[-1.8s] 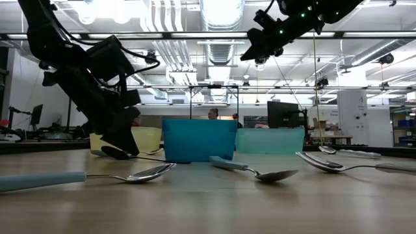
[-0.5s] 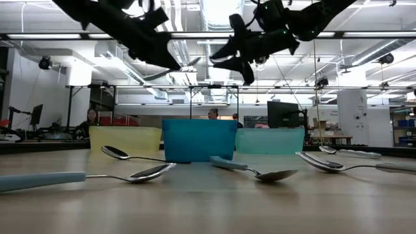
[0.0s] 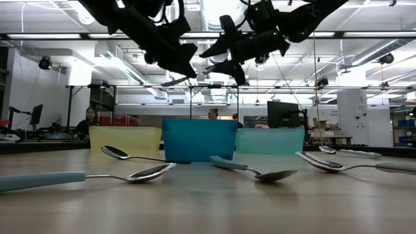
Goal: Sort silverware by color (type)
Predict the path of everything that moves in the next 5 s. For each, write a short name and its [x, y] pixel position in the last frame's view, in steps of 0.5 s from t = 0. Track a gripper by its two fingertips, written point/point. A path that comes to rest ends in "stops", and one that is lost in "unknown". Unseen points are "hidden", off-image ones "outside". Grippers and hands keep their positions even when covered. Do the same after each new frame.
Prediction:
spoon with pale grey handle: [187, 77] [187, 72] [188, 75] [197, 76] [216, 77] [222, 68] [223, 65] [218, 57] [210, 47] [209, 41] [210, 41]
robot's left gripper: [193, 76]/[194, 76] [193, 70]/[193, 70] [194, 70]/[195, 70] [199, 68]/[201, 68] [205, 61]/[209, 59] [219, 69]/[224, 65] [226, 72]/[227, 71] [221, 65]/[222, 64] [212, 53]/[213, 53] [212, 51]/[213, 51] [213, 48]/[213, 48]
robot's right gripper: [200, 58]/[204, 69] [199, 59]/[202, 68] [202, 66]/[202, 66] [207, 64]/[207, 64] [219, 57]/[219, 57] [220, 43]/[220, 43] [221, 43]/[221, 43] [216, 36]/[216, 37] [220, 26]/[223, 29] [209, 37]/[212, 39] [205, 42]/[207, 43]

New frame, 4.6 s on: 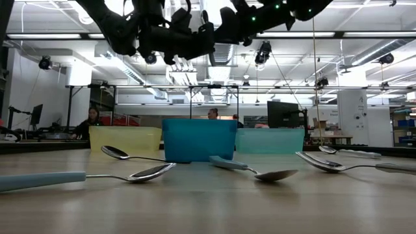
spoon with pale grey handle: [209, 40] [211, 41] [212, 41] [218, 48] [241, 78] [259, 105] [262, 118] [265, 131] [266, 141] [266, 146] hidden
robot's left gripper: [212, 50]/[213, 50] [213, 48]/[213, 48] [211, 50]/[215, 48] [207, 52]/[214, 49] [177, 33]/[183, 31] [154, 20]/[161, 16] [150, 20]/[157, 17] [150, 22]/[157, 20] stops
robot's right gripper: [207, 39]/[211, 41] [205, 42]/[206, 42] [206, 43]/[206, 43] [215, 47]/[216, 47] [235, 74]/[236, 74] [260, 112]/[259, 112] [263, 128]/[263, 128] [266, 136]/[266, 136] [267, 143]/[267, 143] [266, 146]/[265, 147] [266, 142]/[265, 142]

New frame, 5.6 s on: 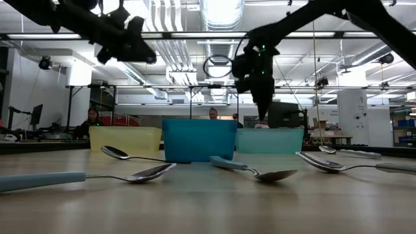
all-metal spoon: hidden hidden hidden hidden hidden hidden hidden hidden hidden [5, 110] [63, 85]
robot's left gripper: [149, 60]/[155, 56] [133, 75]/[139, 67] [87, 85]/[96, 78] outside outside outside outside outside outside outside [81, 85]/[81, 85]
robot's right gripper: [262, 119]/[262, 120] [249, 86]/[249, 87] [243, 59]/[243, 59] [246, 54]/[246, 54] [245, 52]/[245, 53] [244, 49]/[244, 50] [244, 49]/[244, 50] [244, 49]/[244, 50] [244, 50]/[244, 50] [245, 51]/[245, 51] [247, 54]/[246, 54]

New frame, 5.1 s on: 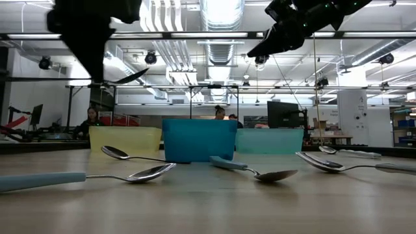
all-metal spoon: [78, 79] [96, 84] [114, 90] [122, 98] [123, 107] [124, 111] [124, 112] [122, 115] [120, 120] [117, 124] [117, 127]
robot's left gripper: [96, 81]/[96, 81] [121, 69]/[121, 69] [130, 85]/[130, 85] [128, 104]/[128, 104] [126, 110]/[126, 110] [126, 110]/[126, 110] [129, 111]/[129, 111] [123, 120]/[123, 120] [121, 123]/[121, 123] [120, 130]/[120, 130] [123, 130]/[123, 130]

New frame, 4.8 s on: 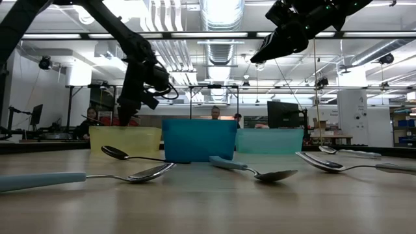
all-metal spoon: [116, 127] [118, 128] [119, 129] [120, 130] [122, 131] [124, 138] [124, 141] hidden hidden hidden hidden
robot's left gripper: [121, 130]/[121, 130] [123, 130]/[123, 130] [125, 130]/[125, 130] [128, 130]/[128, 130] [128, 131]/[128, 131] [125, 137]/[125, 137] [126, 137]/[126, 137] [130, 131]/[130, 131] [158, 107]/[159, 107] [175, 81]/[175, 81] [176, 77]/[177, 77]
robot's right gripper: [251, 61]/[250, 61] [251, 61]/[250, 61] [251, 61]/[250, 61] [251, 61]/[250, 61] [251, 61]/[250, 61] [251, 61]/[250, 61] [251, 61]/[250, 61] [251, 61]/[251, 62] [256, 78]/[256, 79] [255, 80]/[255, 82] [254, 76]/[254, 78]

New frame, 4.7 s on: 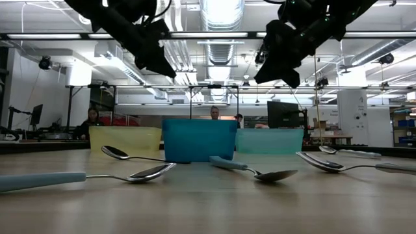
spoon with grey-green handle: [361, 166] [361, 166] [361, 166] [361, 166] [361, 166] [361, 166] [361, 166] [362, 166] [363, 166] [337, 126] [259, 48]
robot's left gripper: [175, 77]/[175, 77] [178, 77]/[178, 77] [178, 77]/[178, 77] [182, 73]/[182, 73] [185, 67]/[185, 66] [186, 55]/[186, 54] [177, 42]/[177, 41] [162, 9]/[162, 9] outside outside outside
robot's right gripper: [255, 80]/[255, 82] [256, 76]/[257, 78] [272, 72]/[273, 75] [292, 73]/[293, 77] [348, 102]/[350, 104] [378, 97]/[377, 99] [412, 115]/[410, 116] [384, 126]/[385, 130] outside/[411, 205] [361, 145]/[361, 145] [247, 45]/[247, 45]

